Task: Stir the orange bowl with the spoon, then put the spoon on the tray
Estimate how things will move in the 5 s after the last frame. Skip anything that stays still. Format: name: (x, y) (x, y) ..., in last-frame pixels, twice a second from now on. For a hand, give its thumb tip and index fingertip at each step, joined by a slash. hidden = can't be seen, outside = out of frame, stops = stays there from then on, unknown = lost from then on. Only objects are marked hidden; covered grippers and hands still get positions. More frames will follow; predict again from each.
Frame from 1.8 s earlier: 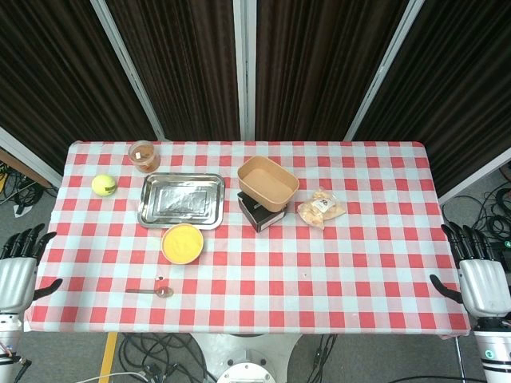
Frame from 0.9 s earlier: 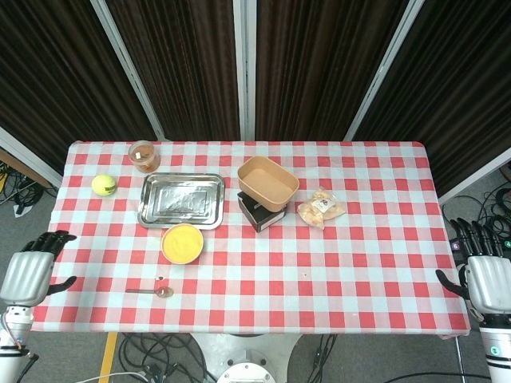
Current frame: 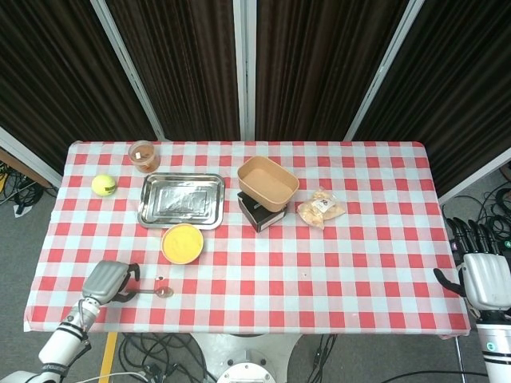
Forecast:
metal spoon: (151, 292) (151, 292) (151, 292) (150, 290) (143, 268) (156, 238) (163, 230) (168, 232) stops
left hand: (137, 292)/(137, 279) (142, 294)/(144, 286) (143, 294)/(145, 287) (142, 292)/(143, 286) (133, 267)/(134, 261) (149, 236)/(154, 227) (160, 229)/(167, 218) (166, 230)/(174, 220) (170, 232)/(180, 219) (169, 231)/(184, 210) (168, 232)/(181, 215)
right hand: (434, 270)/(447, 219) (436, 270)/(449, 220) (438, 271)/(451, 221) (438, 271)/(451, 221) (441, 267)/(454, 217) (445, 264)/(460, 213) (447, 266)/(461, 215) (448, 266)/(463, 215) (450, 266)/(466, 216) (453, 266)/(470, 215) (458, 265)/(477, 212)

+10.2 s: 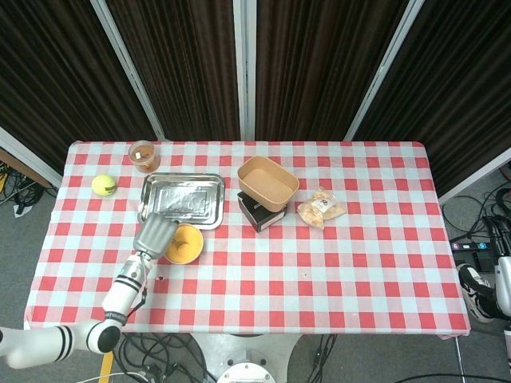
metal spoon: (172, 239) (168, 236) (170, 233) (175, 233) (179, 235) (178, 234) (178, 230) (178, 217) (179, 207) stops
left hand: (168, 234)/(177, 223) (162, 232)/(170, 219) (165, 229)/(174, 216) (173, 229)/(183, 217) (179, 230)/(188, 219) (177, 230)/(186, 219) (174, 226)/(184, 214) (170, 216)/(178, 202) (168, 206)/(172, 187) (141, 210)/(143, 183) (103, 221)/(103, 188)
right hand: (461, 266)/(483, 217) (461, 266)/(483, 217) (461, 266)/(484, 217) (461, 266)/(484, 217) (461, 266)/(485, 217) (461, 266)/(485, 217) (461, 266)/(486, 217) (461, 266)/(485, 217) (461, 266)/(485, 217) (457, 269)/(479, 219) (451, 273)/(468, 222)

